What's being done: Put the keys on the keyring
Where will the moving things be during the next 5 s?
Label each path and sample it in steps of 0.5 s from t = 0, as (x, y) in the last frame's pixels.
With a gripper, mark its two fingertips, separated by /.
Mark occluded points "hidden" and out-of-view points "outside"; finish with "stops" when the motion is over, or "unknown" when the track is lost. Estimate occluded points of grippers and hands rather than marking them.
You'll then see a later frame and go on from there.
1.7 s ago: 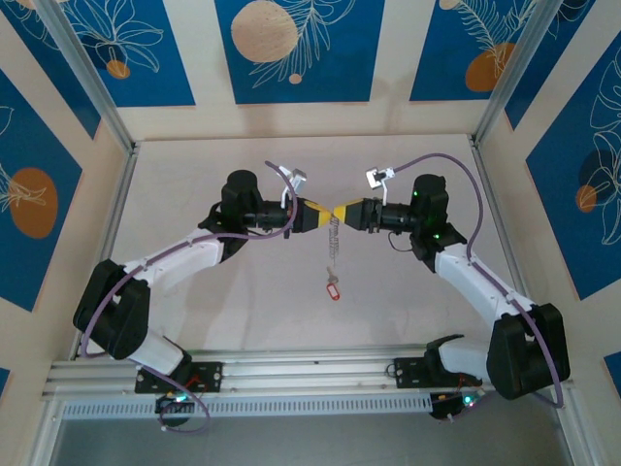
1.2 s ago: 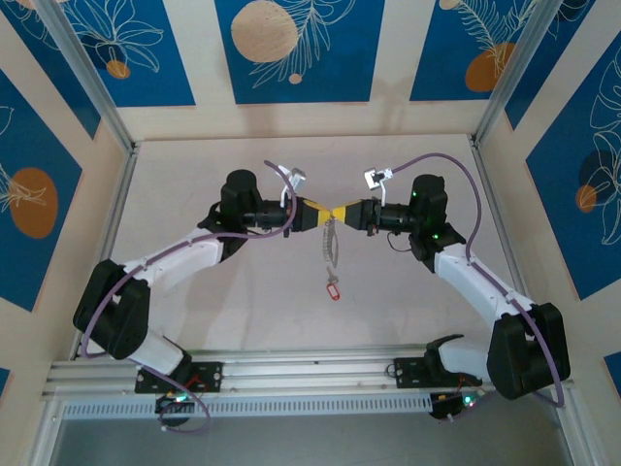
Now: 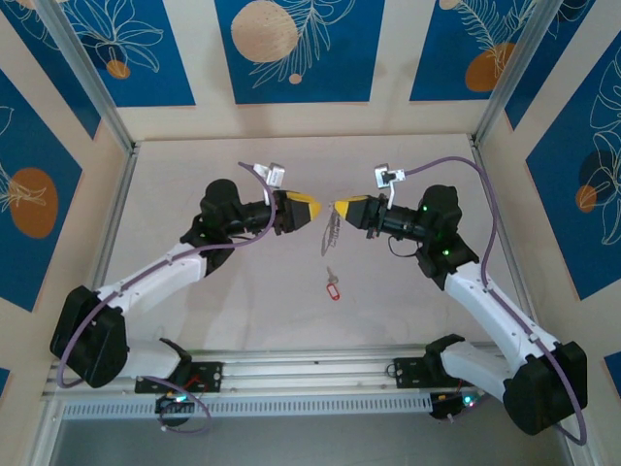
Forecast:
metal keyring holder with rings: (331, 229) (330, 217) (330, 206) (329, 194) (328, 195) (327, 196) (326, 196) (327, 197) (330, 203) (329, 200) (327, 197)
robot's left gripper: (314, 200)/(319, 206) (311, 184)/(317, 189) (316, 169)/(322, 171) (319, 164)/(323, 166) (323, 163)/(325, 164) (323, 165)/(324, 166) (325, 167)/(325, 168) (327, 169)/(327, 169) (328, 178)/(328, 178) (329, 174)/(329, 174) (328, 170)/(328, 170)
robot's right gripper: (336, 204)/(337, 203) (327, 185)/(327, 185) (333, 166)/(333, 166) (331, 164)/(331, 164) (329, 165)/(329, 164) (329, 165)/(329, 165) (329, 165)/(329, 165) (329, 167)/(329, 167) (359, 163)/(361, 160) (354, 181)/(356, 176) (349, 177)/(351, 172)

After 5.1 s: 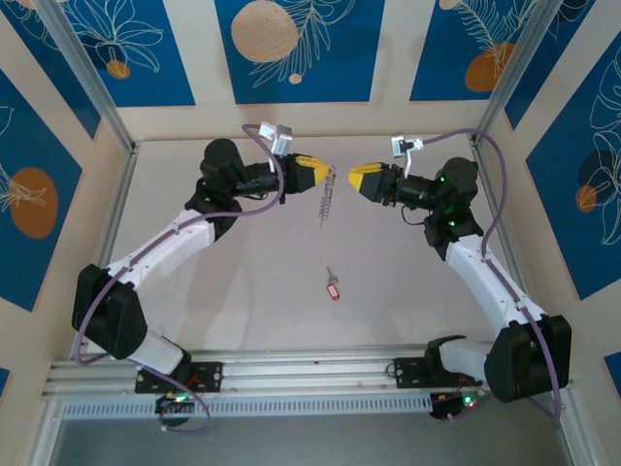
robot's left gripper: (328, 169)/(328, 169) (323, 163)/(324, 164) (320, 157)/(320, 158) (329, 173)/(329, 174) (328, 182)/(328, 182) (328, 181)/(328, 182) (315, 161)/(320, 171) (317, 152)/(321, 158) (320, 151)/(322, 156) (323, 160)/(325, 166) (313, 163)/(316, 173)
robot's right gripper: (348, 176)/(350, 171) (338, 170)/(339, 166) (338, 160)/(339, 157) (345, 167)/(347, 159) (337, 180)/(337, 174) (331, 181)/(331, 179) (336, 172)/(336, 172) (337, 163)/(337, 163) (335, 163)/(335, 162) (333, 161)/(333, 161) (337, 167)/(337, 166)

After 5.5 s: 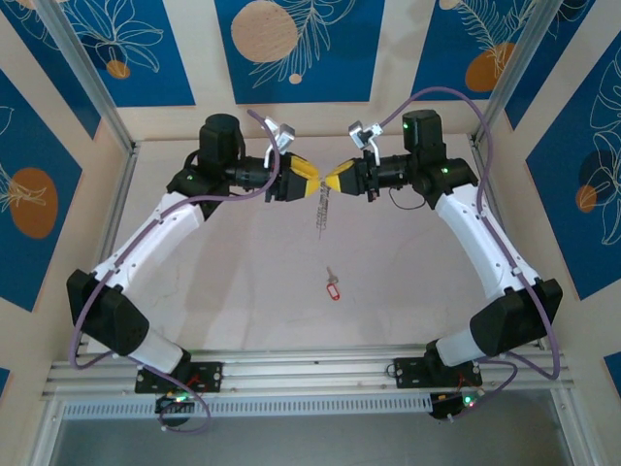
metal keyring holder with rings: (322, 208) (322, 208) (322, 208) (324, 205) (320, 190) (317, 176) (317, 175) (317, 180) (321, 181) (342, 172) (328, 183)
robot's left gripper: (318, 174)/(319, 183) (318, 179)/(319, 186) (319, 184)/(320, 186) (325, 181)/(325, 181) (321, 160)/(321, 160) (316, 146)/(316, 146) (317, 145)/(317, 145) (320, 148)/(320, 148) (323, 150)/(323, 150) (317, 147)/(320, 159) (319, 155)/(319, 167)
robot's right gripper: (326, 181)/(326, 180) (324, 183)/(324, 182) (324, 182)/(324, 182) (331, 178)/(333, 172) (354, 162)/(360, 160) (338, 155)/(341, 153) (331, 148)/(333, 144) (324, 145)/(326, 142) (326, 145)/(326, 145) (340, 141)/(340, 140) (332, 157)/(333, 157)

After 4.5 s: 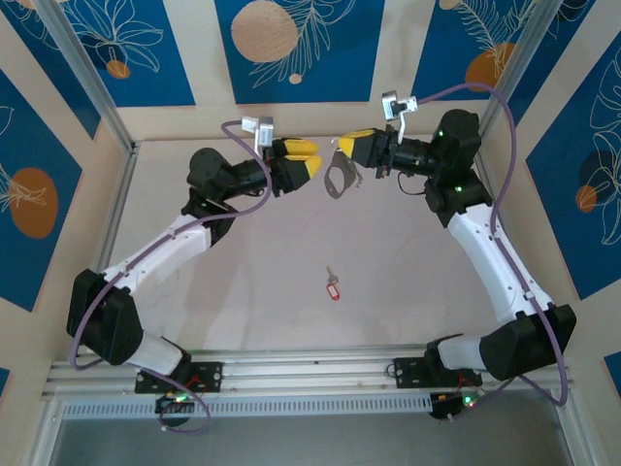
metal keyring holder with rings: (342, 172) (328, 183) (314, 198) (321, 199) (327, 196) (317, 192) (309, 187) (319, 179) (312, 176) (303, 177) (313, 173)
robot's left gripper: (316, 147)/(319, 159) (319, 155)/(319, 168) (321, 163)/(322, 172) (323, 164)/(323, 170) (324, 167)/(324, 168) (322, 165)/(322, 165) (310, 156)/(310, 156) (309, 152)/(309, 152) (307, 145)/(307, 145) (311, 146)/(311, 146) (313, 146)/(313, 146)
robot's right gripper: (340, 141)/(340, 140) (332, 158)/(332, 157) (327, 163)/(327, 162) (325, 165)/(325, 165) (325, 165)/(325, 165) (364, 156)/(369, 152) (360, 171)/(366, 171) (358, 170)/(364, 171) (342, 156)/(345, 155) (327, 144)/(328, 143) (318, 145)/(319, 143)

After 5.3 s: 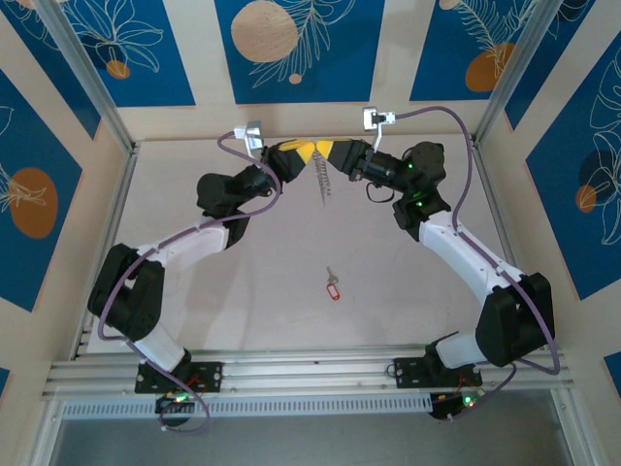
metal keyring holder with rings: (321, 175) (328, 173) (323, 191) (327, 201) (325, 207) (324, 203) (323, 207) (320, 210) (312, 210) (301, 210) (296, 208)
robot's left gripper: (313, 145)/(313, 145) (315, 144)/(316, 151) (312, 145)/(315, 156) (317, 163)/(317, 174) (319, 168)/(317, 177) (320, 171)/(318, 179) (321, 175)/(320, 179) (322, 179)/(322, 179) (318, 183)/(318, 183) (304, 183)/(304, 184) (296, 184)/(296, 184)
robot's right gripper: (317, 144)/(317, 144) (328, 142)/(328, 142) (334, 160)/(334, 159) (328, 177)/(328, 177) (324, 181)/(324, 180) (324, 179)/(325, 179) (324, 178)/(324, 178) (324, 178)/(324, 177) (357, 174)/(365, 171) (333, 251)/(347, 253) (327, 270)/(342, 271)

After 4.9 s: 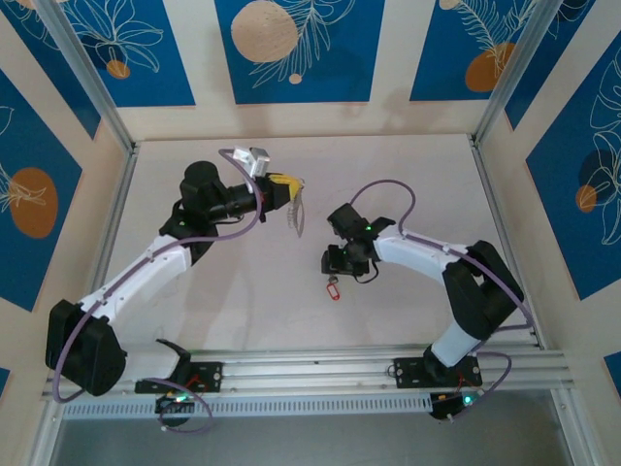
key with red tag: (333, 284) (333, 284) (333, 284) (334, 285) (335, 285) (336, 285) (336, 285) (336, 285) (336, 285) (339, 270) (343, 249)
robot's right gripper: (328, 269)/(343, 270) (325, 278)/(339, 278) (328, 280)/(338, 280) (329, 279)/(338, 279) (330, 278)/(335, 277) (332, 276)/(333, 276) (329, 280)/(337, 279) (330, 281)/(336, 280) (333, 280)/(334, 280) (339, 266)/(340, 266) (344, 235)/(344, 235)

